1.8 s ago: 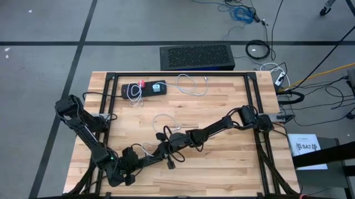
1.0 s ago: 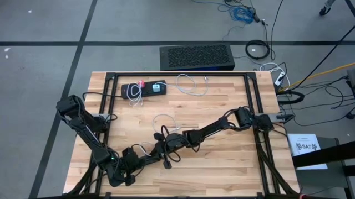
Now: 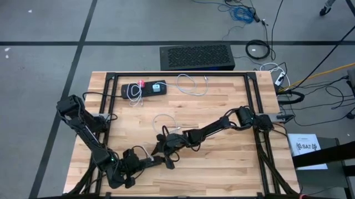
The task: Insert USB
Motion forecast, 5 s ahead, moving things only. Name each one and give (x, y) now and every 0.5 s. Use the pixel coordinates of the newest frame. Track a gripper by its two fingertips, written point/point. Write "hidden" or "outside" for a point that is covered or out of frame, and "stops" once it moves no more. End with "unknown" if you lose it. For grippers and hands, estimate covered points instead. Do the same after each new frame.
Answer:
robot's left gripper: (142, 170)/(142, 170) (139, 169)/(139, 169) (135, 154)/(135, 155) (142, 130)/(142, 130) (151, 110)/(151, 110) (149, 108)/(149, 108) (137, 109)/(137, 109) (140, 109)/(140, 109) (140, 108)/(140, 108) (138, 102)/(138, 102) (137, 101)/(137, 101)
robot's right gripper: (152, 162)/(151, 155) (156, 162)/(153, 154) (175, 146)/(174, 141) (188, 132)/(188, 132) (204, 117)/(204, 117) (215, 112)/(215, 112) (220, 113)/(220, 113) (222, 112)/(222, 112) stops

